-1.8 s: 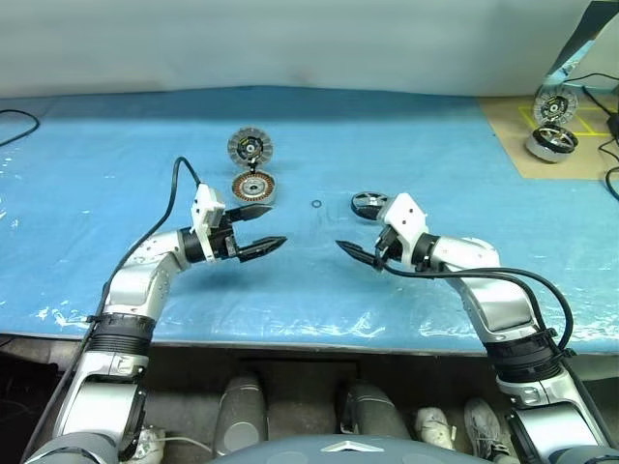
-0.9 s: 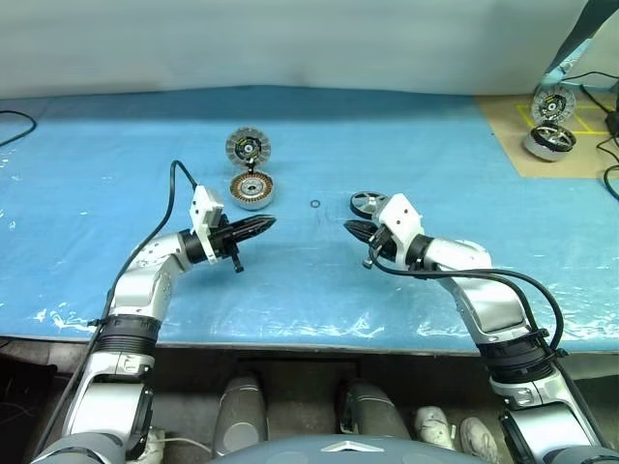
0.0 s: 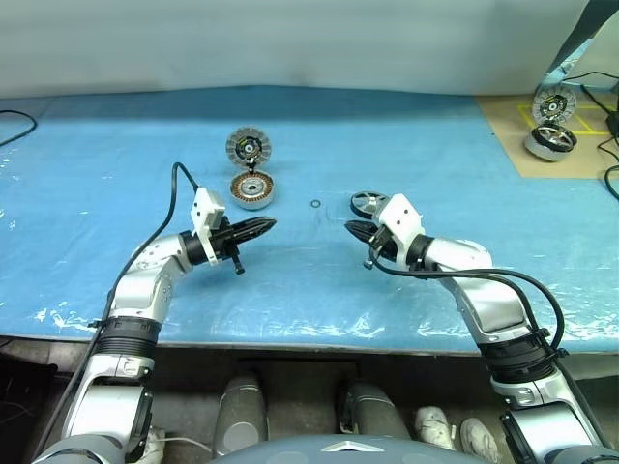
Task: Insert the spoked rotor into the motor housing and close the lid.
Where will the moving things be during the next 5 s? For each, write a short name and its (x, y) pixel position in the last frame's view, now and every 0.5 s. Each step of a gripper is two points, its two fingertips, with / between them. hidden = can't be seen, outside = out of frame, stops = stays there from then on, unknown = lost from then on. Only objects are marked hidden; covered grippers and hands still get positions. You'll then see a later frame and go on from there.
motor housing with copper coils: (252, 189) (252, 189) (254, 189) (257, 188) (260, 188) (263, 188) (262, 188) (264, 193) (272, 208) (283, 225) (286, 235)
round motor lid with circuit board: (249, 148) (249, 148) (250, 147) (254, 146) (257, 144) (259, 145) (258, 147) (264, 152) (273, 164) (282, 179) (283, 188)
left gripper: (275, 218)/(277, 221) (269, 209)/(271, 211) (254, 192)/(256, 197) (245, 176)/(252, 198) (254, 173)/(261, 209) (259, 176)/(264, 217) (260, 178)/(264, 214) (261, 186)/(263, 220) (272, 206)/(270, 238) (286, 228)/(278, 259) (287, 236)/(275, 267)
right gripper: (344, 225)/(346, 222) (344, 222)/(346, 219) (346, 223)/(347, 220) (348, 228)/(350, 225) (350, 229)/(353, 226) (356, 232)/(359, 229) (360, 234)/(364, 232) (361, 235)/(365, 232) (360, 233)/(364, 230) (360, 231)/(364, 228) (353, 214)/(357, 211)

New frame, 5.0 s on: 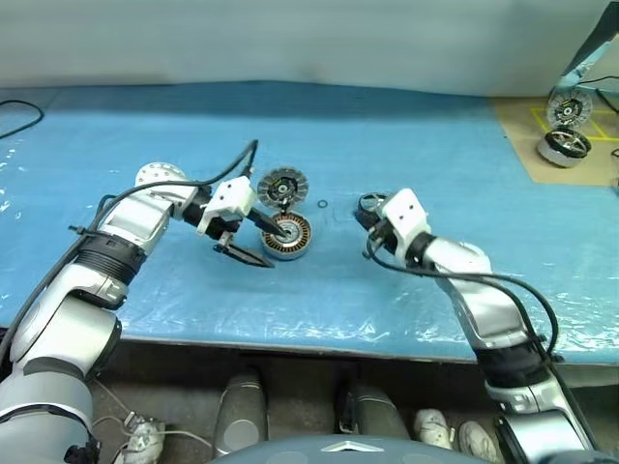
motor housing with copper coils: (286, 235) (280, 234) (278, 233) (278, 232) (277, 232) (277, 233) (277, 234) (274, 235) stops
round motor lid with circuit board: (283, 188) (274, 187) (273, 186) (272, 186) (270, 186) stops
small black ring washer: (322, 204) (315, 201) hidden hidden hidden hidden (319, 206) (301, 218) (280, 227) (269, 230) (268, 231)
left gripper: (287, 236)/(275, 267) (261, 190)/(268, 210) (255, 205)/(261, 225) (256, 218)/(263, 239) (264, 219)/(272, 241) (265, 219)/(273, 241) (263, 227)/(270, 249) (251, 237)/(261, 259) (242, 241)/(257, 262) stops
right gripper: (353, 214)/(357, 211) (315, 200)/(320, 191) (307, 210)/(316, 197) (300, 218)/(313, 201) (299, 211)/(312, 198) (305, 205)/(311, 198) (313, 206)/(317, 202) (299, 220)/(302, 215) (278, 230)/(281, 223) (267, 232)/(271, 226) (266, 233)/(270, 227)

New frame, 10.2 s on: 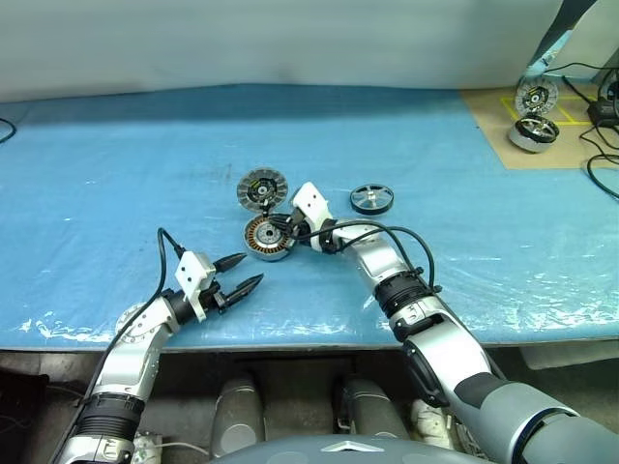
right gripper: (268, 220)/(271, 217) (255, 223)/(258, 219) (253, 224)/(256, 221) (253, 222)/(256, 218) (253, 226)/(256, 222) (260, 223)/(263, 219) (270, 210)/(273, 206) (259, 226)/(262, 222) (261, 227)/(264, 223) stops

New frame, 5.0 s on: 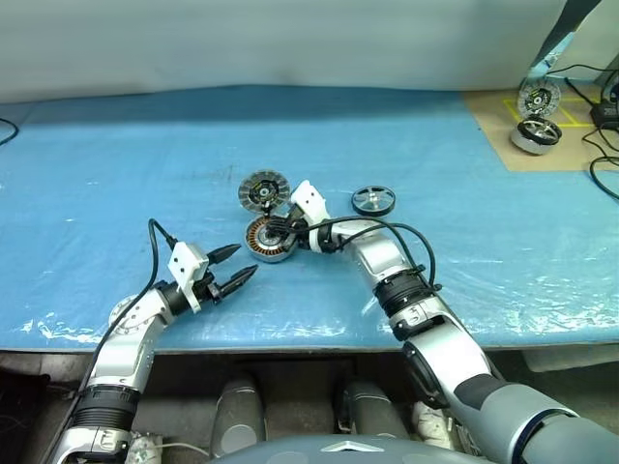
spoked rotor: (373, 201) (374, 201) (375, 201) (375, 201) (374, 201) (375, 201) (375, 202) (373, 206) (336, 199) (291, 213) (282, 218)
left gripper: (241, 245)/(258, 265) (247, 242)/(264, 262) (256, 238)/(270, 259) (262, 237)/(276, 258) (269, 218)/(280, 241) (261, 222)/(274, 245) (253, 227)/(267, 250) (249, 231)/(264, 253) (251, 234)/(268, 255) (263, 224)/(281, 247) (243, 236)/(264, 255)
right gripper: (265, 225)/(268, 221) (298, 212)/(299, 208) (341, 201)/(340, 196) (376, 192)/(373, 188) (368, 206)/(379, 192) (370, 206)/(378, 195) (371, 205)/(377, 198) (369, 210)/(373, 203) (332, 201)/(338, 189) (287, 212)/(294, 203) (280, 216)/(286, 208)

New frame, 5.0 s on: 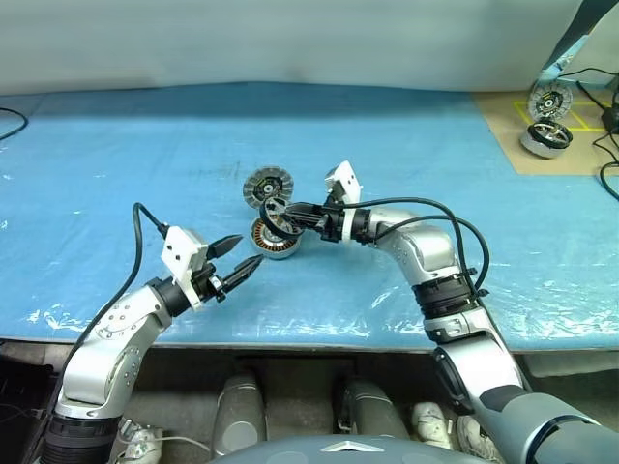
round motor lid with circuit board: (268, 188) (266, 188) (267, 188) (266, 188) (267, 188) (264, 188) (262, 188) (264, 188) (262, 188) (245, 191) (237, 191)
spoked rotor: (282, 218) (274, 223) (265, 229) (264, 229) (266, 229) (263, 229) (261, 229) (262, 230) (265, 231) (271, 225) (272, 221)
left gripper: (243, 236)/(264, 255) (248, 222)/(269, 242) (240, 230)/(261, 248) (232, 233)/(254, 253) (243, 241)/(266, 260) (233, 255)/(254, 272) (205, 272)/(224, 289) (213, 267)/(232, 285) (230, 252)/(250, 270) (241, 237)/(263, 255) (247, 228)/(270, 246)
right gripper: (280, 216)/(286, 208) (274, 218)/(279, 213) (272, 217)/(277, 212) (246, 219)/(256, 196) (261, 232)/(262, 205) (263, 226)/(276, 208) (264, 229)/(277, 210) (267, 239)/(273, 217) (270, 241)/(277, 220) (285, 236)/(286, 217) (279, 233)/(285, 213)

